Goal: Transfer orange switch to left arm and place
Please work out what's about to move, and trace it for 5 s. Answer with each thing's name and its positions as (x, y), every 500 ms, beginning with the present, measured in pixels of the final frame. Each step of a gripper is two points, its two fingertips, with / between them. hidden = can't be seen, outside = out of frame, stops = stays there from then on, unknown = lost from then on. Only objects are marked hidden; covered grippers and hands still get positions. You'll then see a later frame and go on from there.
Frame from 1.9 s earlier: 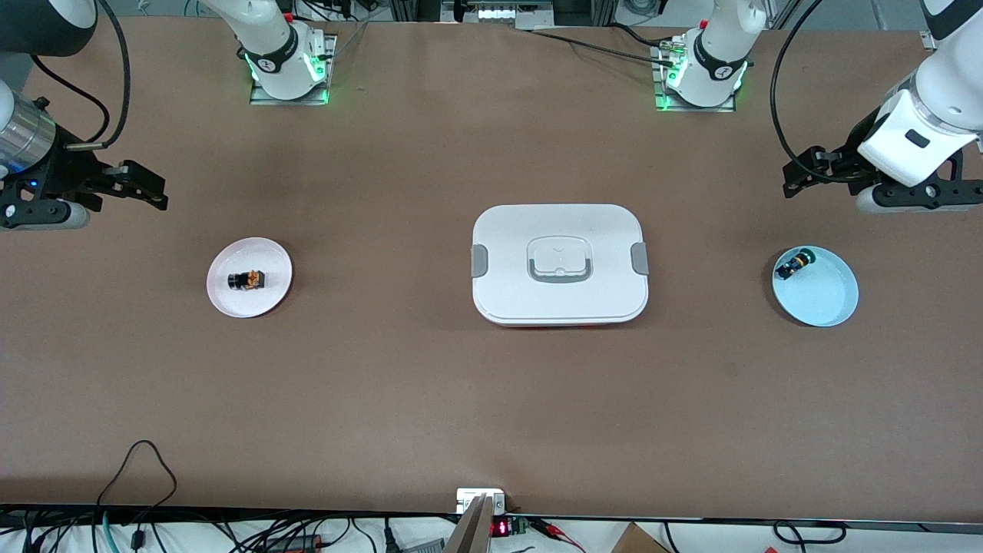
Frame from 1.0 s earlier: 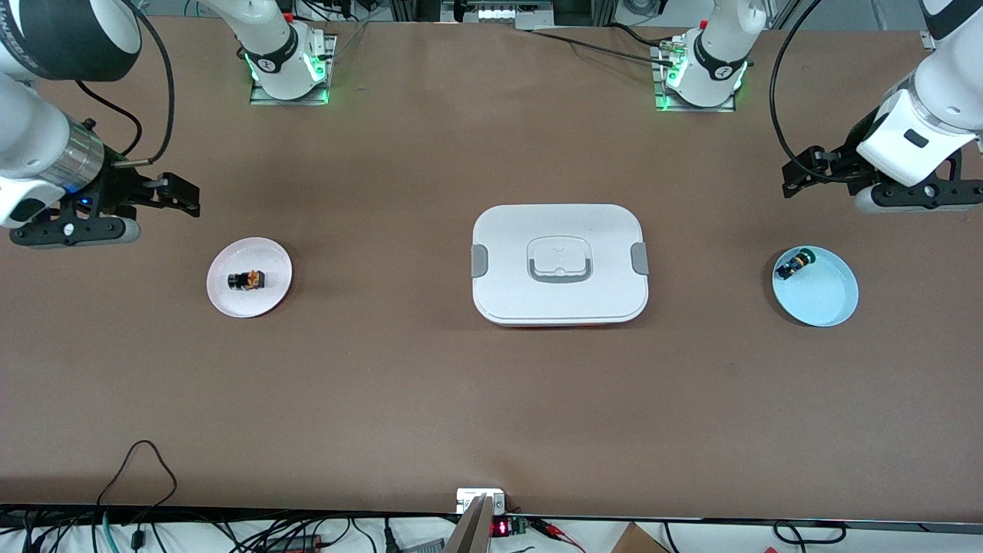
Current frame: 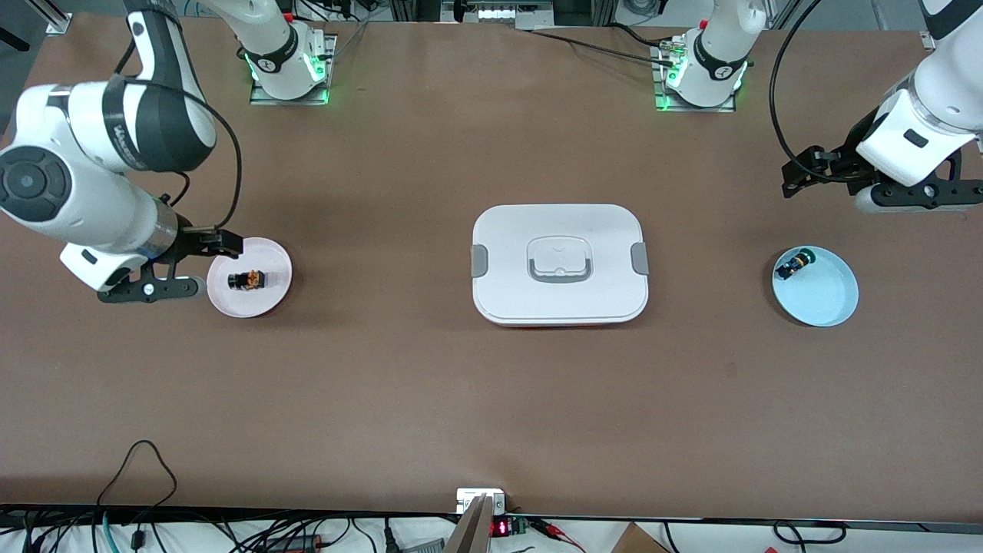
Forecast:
orange and black switch: (246, 280) (246, 280) (246, 280) (246, 280) (246, 280) (246, 280) (246, 280) (246, 280) (246, 280) (246, 280) (277, 274)
robot's right gripper: (184, 252)/(238, 249) (198, 269)/(245, 269) (215, 275)/(257, 272) (226, 281)/(266, 276) (233, 285)/(272, 278) (233, 285)/(273, 279) (234, 281)/(274, 278) (232, 279)/(272, 276) (235, 276)/(274, 277) (239, 278)/(270, 278) (267, 280)/(298, 275)

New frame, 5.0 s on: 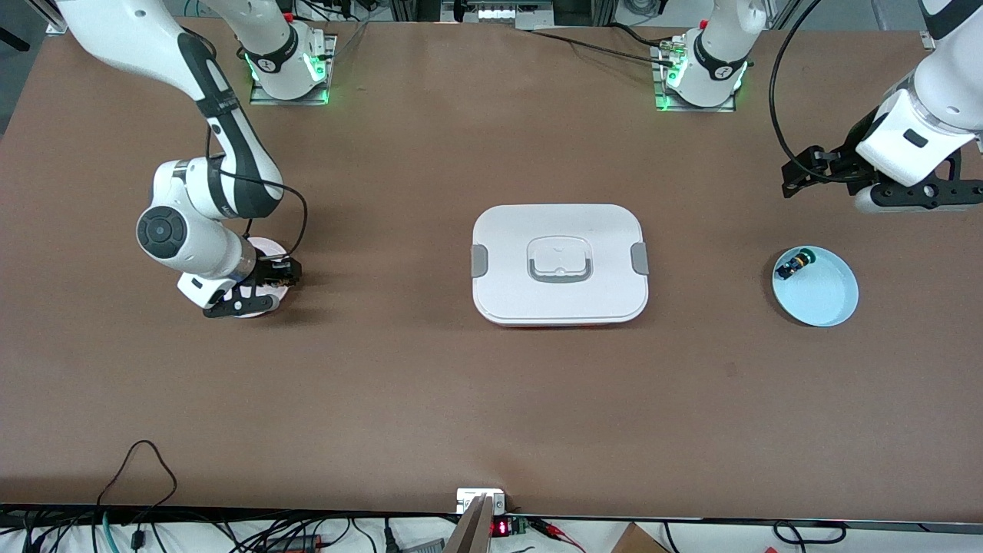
orange and black switch: (276, 273) (279, 275) (287, 272) (323, 239) (406, 191) (485, 168) (531, 164) stops
robot's left gripper: (786, 192)/(846, 190) (786, 192)/(846, 190) (786, 192)/(846, 190) (770, 177)/(826, 178) (706, 151)/(748, 157) (656, 130)/(676, 142) (603, 135)/(610, 153) (566, 139)/(573, 156) (546, 151)/(554, 166) (531, 153)/(536, 164) (530, 156)/(533, 163)
robot's right gripper: (266, 279)/(297, 275) (266, 286)/(298, 271) (281, 286)/(308, 258) (319, 249)/(336, 210) (418, 207)/(424, 159) (500, 191)/(499, 142) (546, 183)/(545, 134) stops

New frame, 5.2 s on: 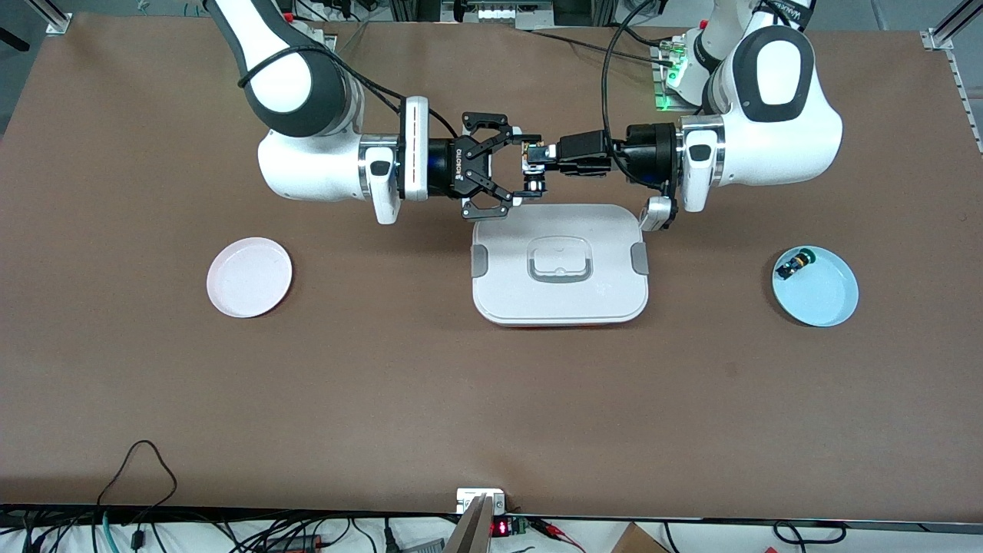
orange and black switch: (534, 169) (535, 169) (549, 177) (605, 208) (695, 256) (766, 280) (826, 301) stops
robot's left gripper: (530, 156)/(533, 163) (531, 157)/(534, 164) (539, 164)/(546, 172) (601, 196)/(617, 207) (695, 239)/(711, 255) (778, 261)/(789, 280) (834, 294)/(840, 313) (833, 301)/(837, 318) (828, 292)/(831, 309) (828, 283)/(835, 319) (841, 270)/(853, 313)
robot's right gripper: (545, 186)/(544, 137) (539, 193)/(539, 130) (514, 212)/(518, 149) (403, 263)/(417, 203) (361, 259)/(377, 211) (332, 233)/(365, 213) (241, 207)/(293, 197) (157, 212)/(212, 213) (126, 209)/(185, 212) (117, 197)/(175, 199) (123, 189)/(181, 190)

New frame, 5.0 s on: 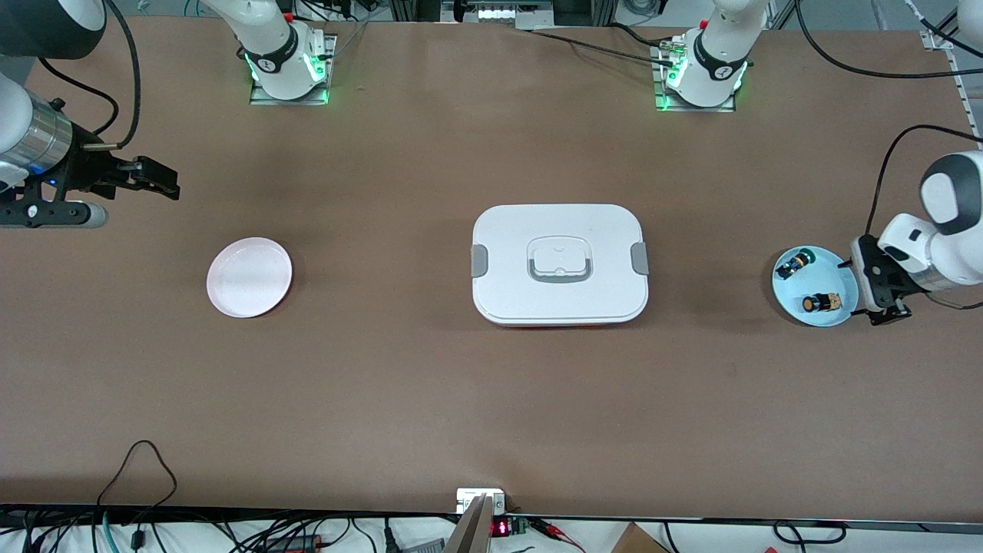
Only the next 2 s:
robot's left gripper: (842, 268)/(854, 311) (829, 245)/(854, 289) (823, 227)/(874, 253) (833, 228)/(892, 228) (833, 214)/(892, 215)

